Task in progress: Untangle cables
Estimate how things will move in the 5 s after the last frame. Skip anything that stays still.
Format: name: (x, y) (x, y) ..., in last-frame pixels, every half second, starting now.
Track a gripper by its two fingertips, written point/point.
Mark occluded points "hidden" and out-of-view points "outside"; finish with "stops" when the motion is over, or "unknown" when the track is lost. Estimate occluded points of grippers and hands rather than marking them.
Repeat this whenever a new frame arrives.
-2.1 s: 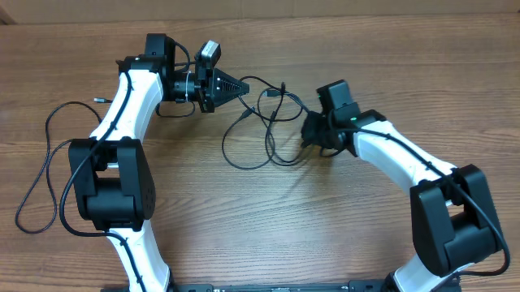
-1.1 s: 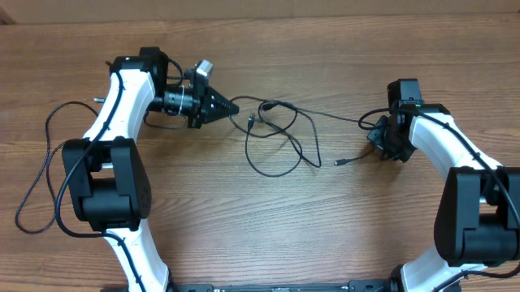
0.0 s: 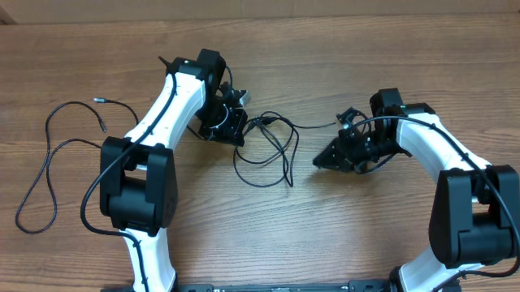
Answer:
black cable with silver USB plug: (294, 148) (295, 157) (299, 167) (298, 177) stops
black cable with black plug: (267, 144) (268, 156) (272, 170) (274, 173) stops
robot's left gripper: (243, 144)/(243, 144) (247, 159)/(247, 159) (248, 174)/(248, 174) (249, 172)/(249, 172) stops
robot's right gripper: (315, 164)/(316, 164) (305, 145)/(305, 145) (290, 150)/(296, 154) (286, 153)/(299, 161) (294, 146)/(305, 155) (293, 153)/(309, 161) (288, 165)/(302, 158) (288, 153)/(302, 141) (275, 158)/(286, 147) (288, 166)/(295, 157) (294, 153)/(294, 153)

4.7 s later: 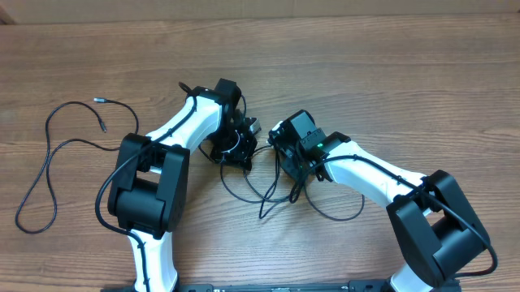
black cable with silver USB plug: (294, 181) (295, 176) (297, 173) (299, 171) (296, 169) (297, 165) stops
black cable with black plug: (269, 177) (275, 173) (280, 169) (283, 166) (283, 151) (297, 158) (304, 162) (305, 162) (305, 162) (303, 162) (300, 160)
robot's left gripper: (250, 169)/(250, 169) (250, 168)/(250, 168) (250, 168)/(250, 168) (250, 168)/(250, 168) (247, 143)/(247, 143) (201, 85)/(201, 85) (179, 94)/(181, 94) (235, 124)/(241, 123) (262, 148)/(275, 148) (272, 139)/(291, 142) (279, 140)/(287, 142)
robot's right gripper: (292, 162)/(292, 162) (303, 147)/(303, 147) (307, 150)/(307, 150) (333, 150)/(333, 150) (340, 154)/(340, 154) (342, 154)/(342, 154) (342, 151)/(344, 152) (340, 151)/(341, 152) (340, 151)/(340, 151) (335, 152)/(335, 152) (331, 153)/(331, 153)

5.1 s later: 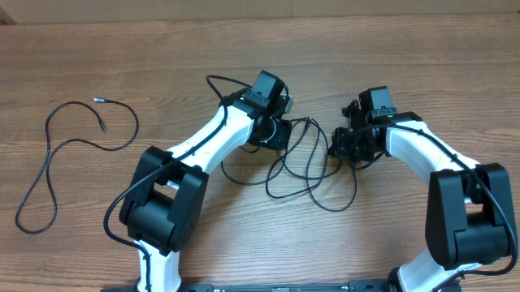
black cable with silver USB plug: (296, 164) (296, 164) (297, 160) (295, 146) (292, 143) (286, 146) (284, 147) stops
black cable with black plug: (299, 160) (295, 140) (292, 89) (264, 59) (247, 53) (219, 69) (209, 76) (199, 84) (189, 91) (202, 109) (214, 129)
robot's left gripper: (282, 141)/(283, 141) (283, 114)/(283, 114) (274, 63)/(274, 63) (227, 19)/(227, 19) (193, 19)/(193, 19) (160, 38)/(160, 38) (143, 47)/(143, 47) (129, 54)/(129, 54) (115, 67)/(115, 67) (123, 83)/(123, 83) (178, 113)/(178, 113)
robot's right gripper: (331, 153)/(331, 153) (324, 152)/(336, 155) (324, 152)/(336, 155) (310, 155)/(326, 159) (296, 145)/(305, 149) (276, 148)/(288, 151) (284, 140)/(298, 145) (281, 132)/(297, 138) (283, 138)/(292, 141) (297, 128)/(297, 128) (292, 133)/(292, 133)

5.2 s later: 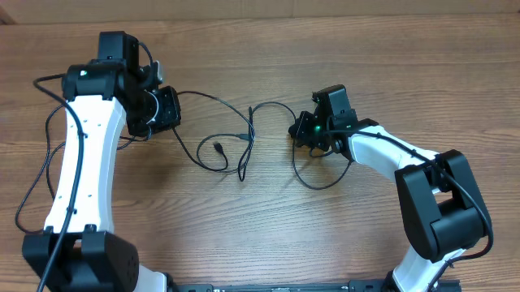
black cable with black plug: (218, 136) (226, 145) (234, 153) (236, 155) (236, 156) (236, 157) (247, 155) (258, 153) (267, 152) (274, 156) (269, 160)
robot's left gripper: (178, 123)/(178, 123) (192, 146)/(192, 146) (201, 149)/(201, 149) (201, 147)/(201, 147) (201, 147)/(202, 147) (202, 145)/(202, 145) (205, 143)/(205, 143) (233, 140)/(233, 140) (252, 142)/(252, 142) (266, 149)/(266, 149) (249, 150)/(273, 163)
robot's right gripper: (292, 132)/(292, 132) (290, 102)/(290, 102) (266, 113)/(266, 113) (287, 116)/(287, 116) (286, 123)/(286, 123) (318, 145)/(318, 145) (334, 147)/(334, 147) stops

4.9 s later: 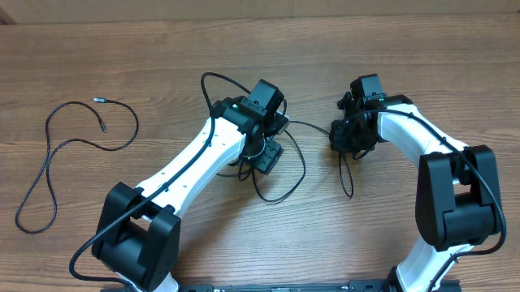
black cable with black plug: (270, 160) (263, 160) (257, 160) (251, 159) (249, 159) (249, 159) (249, 159) (249, 159) (249, 159) (249, 159) (254, 157)
robot's left gripper: (249, 151)/(271, 164) (222, 146)/(259, 159) (220, 151)/(224, 152) (193, 141)/(218, 141) (233, 140)/(246, 140) (239, 145)/(254, 144) (240, 150)/(250, 149) (232, 139)/(246, 138) (234, 153)/(256, 153) (243, 148)/(256, 148) (253, 150)/(254, 150)
robot's right gripper: (334, 147)/(334, 147) (334, 147)/(334, 147) (334, 147)/(334, 147) (334, 147)/(335, 147) (333, 145)/(335, 146) (317, 141)/(349, 146) stops

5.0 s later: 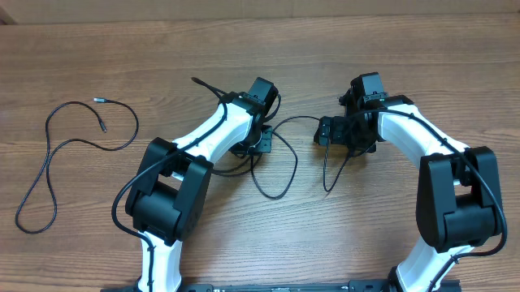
black cable with black plug: (254, 157) (253, 161) (253, 174) (257, 186) (260, 199) (261, 207) (259, 208) (257, 208) (250, 190) (246, 193) (246, 193)
robot's left gripper: (253, 150)/(254, 150) (252, 156)/(252, 156) (256, 173)/(256, 173) (259, 195)/(267, 198) (256, 181)/(275, 187) (257, 182)/(275, 186) (262, 187)/(275, 189) (265, 194)/(265, 194) (254, 171)/(260, 174) (259, 175)/(271, 181) (262, 177)/(264, 178)
robot's right gripper: (317, 140)/(349, 145) (317, 140)/(349, 145) (317, 140)/(349, 145) (317, 140)/(349, 145) (317, 140)/(349, 145) (317, 140)/(349, 145) (317, 140)/(349, 145) (317, 140)/(349, 145) (303, 147)/(331, 155) stops

